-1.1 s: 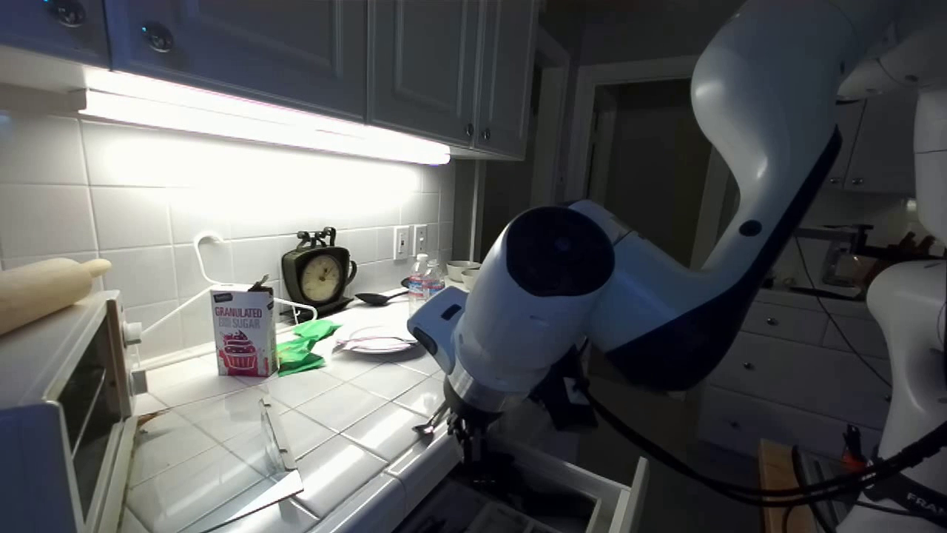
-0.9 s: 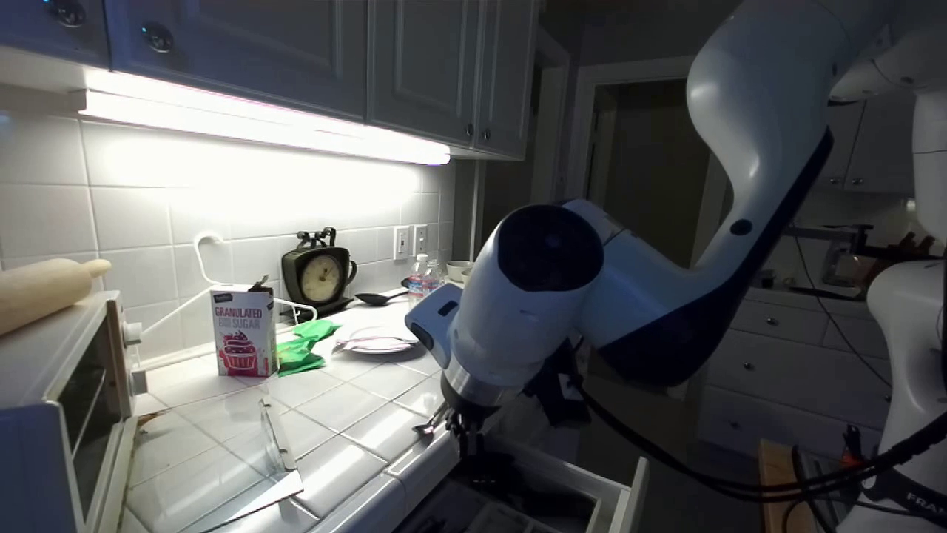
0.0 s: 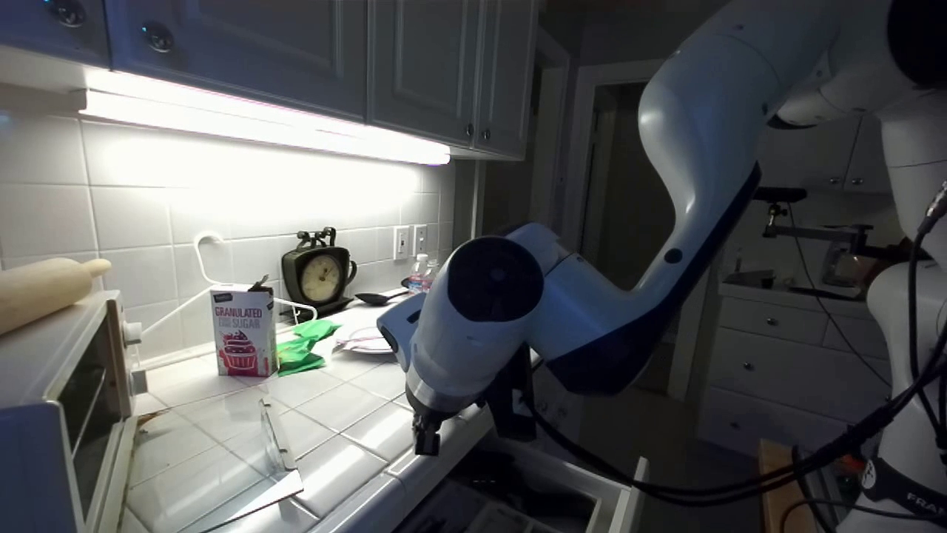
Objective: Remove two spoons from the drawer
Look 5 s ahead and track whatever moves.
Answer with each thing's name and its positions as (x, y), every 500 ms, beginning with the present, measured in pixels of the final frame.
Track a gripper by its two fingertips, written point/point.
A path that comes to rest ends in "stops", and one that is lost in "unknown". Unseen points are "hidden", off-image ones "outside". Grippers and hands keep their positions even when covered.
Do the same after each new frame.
metal spoon: (444, 431) (430, 435) (423, 438) (420, 440) (417, 438) (417, 436) (420, 433) (423, 434) stops
gripper: (418, 416)/(417, 421) (404, 421)/(402, 426) (399, 424)/(398, 429) (398, 425)/(396, 429) (397, 422)/(395, 427) (399, 421)/(397, 425) (407, 417)/(405, 421) (411, 417)/(409, 421) (409, 420)/(407, 425) stops

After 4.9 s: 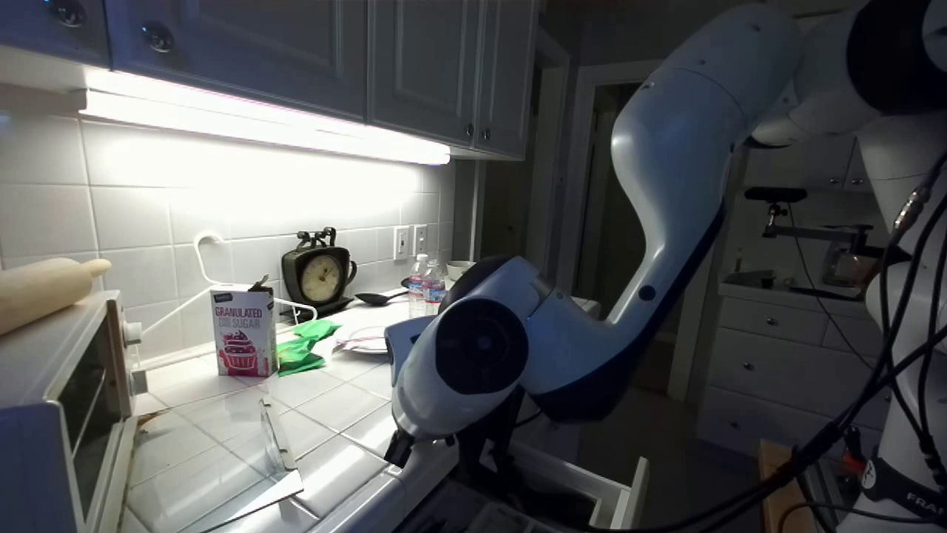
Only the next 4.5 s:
gripper: (404, 421)/(402, 425) (404, 422)/(401, 427) (409, 414)/(397, 439) (410, 411)/(395, 442) (412, 400)/(389, 446) (412, 399)/(388, 446) (413, 388)/(382, 440) (410, 378)/(375, 430) (411, 394)/(374, 443) (441, 415)/(408, 462)

